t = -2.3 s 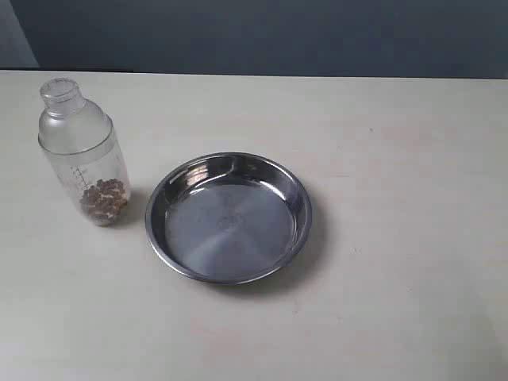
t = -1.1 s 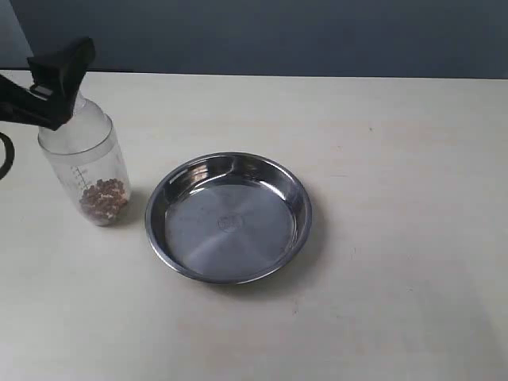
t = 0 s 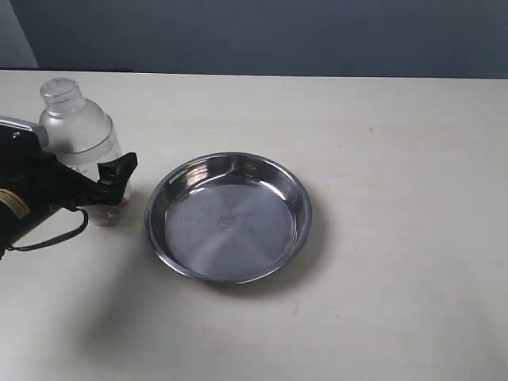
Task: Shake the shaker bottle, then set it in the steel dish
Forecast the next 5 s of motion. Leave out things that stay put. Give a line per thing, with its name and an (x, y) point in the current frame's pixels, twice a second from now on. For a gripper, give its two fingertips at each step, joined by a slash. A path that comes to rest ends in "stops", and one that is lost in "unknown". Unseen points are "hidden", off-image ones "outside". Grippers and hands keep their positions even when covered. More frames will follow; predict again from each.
clear plastic shaker bottle: (83, 152) (79, 148) (103, 62) (154, 75) (174, 74) (177, 55) (185, 74) (158, 28) (172, 105) (174, 84) (171, 54)
robot's left gripper: (75, 140)/(135, 152) (78, 140)/(129, 150) (47, 8)/(101, 10) (167, 6)/(224, 27) (189, 92)/(242, 111) (181, 68)/(240, 93) (183, 25)/(246, 46) (169, 74)/(229, 100) (175, 42)/(239, 68) (170, 78)/(231, 102) (181, 52)/(246, 83)

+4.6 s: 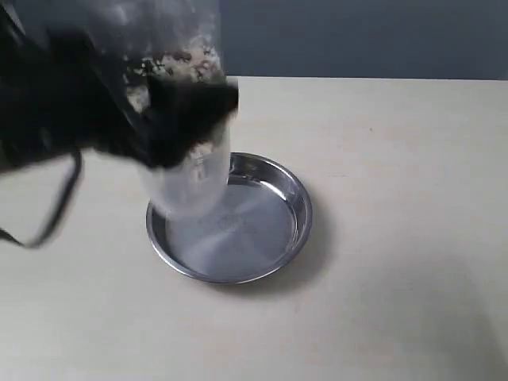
clear plastic shaker bottle: (173, 73) (170, 49) (167, 24) (164, 0) (181, 4) (197, 9) (206, 88) (222, 109) (212, 31) (204, 23) (198, 36)
robot's left gripper: (178, 65)/(238, 92) (188, 47)/(253, 78) (203, 130)/(260, 155) outside (212, 116)/(269, 151) (217, 34)/(284, 69) (210, 47)/(276, 72) (224, 91)/(284, 117) (218, 63)/(281, 91) (206, 0)/(277, 30) (195, 104)/(255, 133)

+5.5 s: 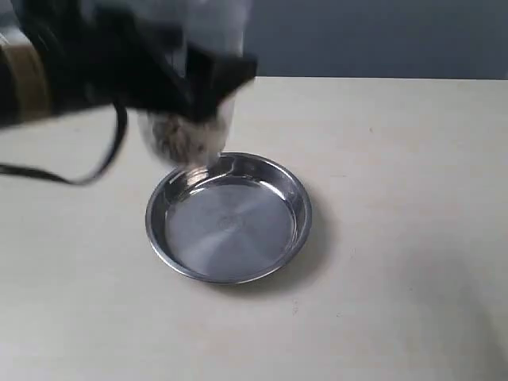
clear plastic shaker bottle: (193, 49) (208, 110) (217, 111) (222, 71) (219, 76) (220, 84) (225, 95) (238, 112) (233, 109) (234, 75) (250, 100)
robot's left gripper: (194, 29)/(262, 60) (227, 46)/(293, 81) (216, 71)/(280, 108) (220, 46)/(286, 92) outside/(296, 19) (227, 48)/(298, 88) (223, 98)/(286, 138) (173, 94)/(230, 112) outside/(314, 3) (243, 22)/(313, 55) (251, 2)/(324, 37)

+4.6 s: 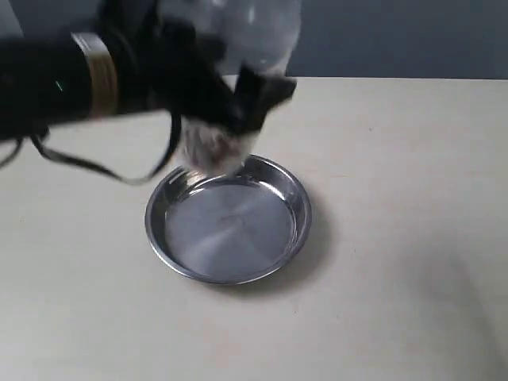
clear plastic shaker bottle: (238, 60) (253, 109) (267, 56) (266, 41) (238, 129) (228, 70) (212, 77) (196, 21) (211, 23) (234, 77) (241, 120)
robot's left gripper: (239, 35)/(305, 74) (261, 83)/(323, 118) (273, 52)/(338, 90) (273, 19)/(344, 59) (239, 116)/(296, 151) (227, 61)/(291, 99) (220, 68)/(283, 106) (187, 40)/(251, 69) (208, 63)/(268, 84) (220, 138)/(272, 168) (249, 111)/(300, 141)

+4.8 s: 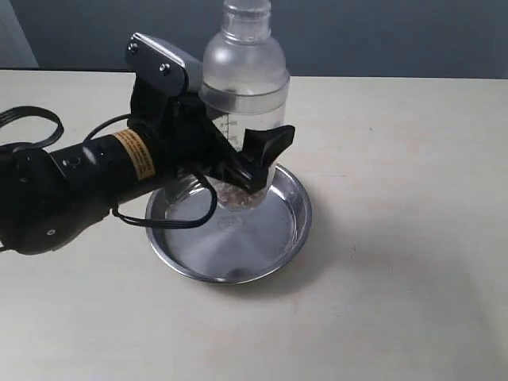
clear plastic shaker bottle: (244, 107) (237, 138) (234, 157) (236, 159) (241, 164) stops
robot's left gripper: (242, 96)/(296, 128) (237, 132)/(287, 152) (224, 146)/(273, 161) (232, 149)/(280, 170) (231, 139)/(286, 167) (237, 120)/(294, 152) (232, 104)/(290, 136) (224, 71)/(288, 108) (177, 45)/(188, 52) (24, 93)/(25, 93) outside

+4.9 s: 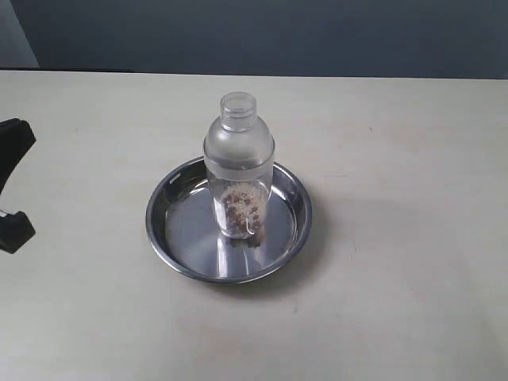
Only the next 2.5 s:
robot's left gripper: (14, 117)/(15, 117) outside outside stops

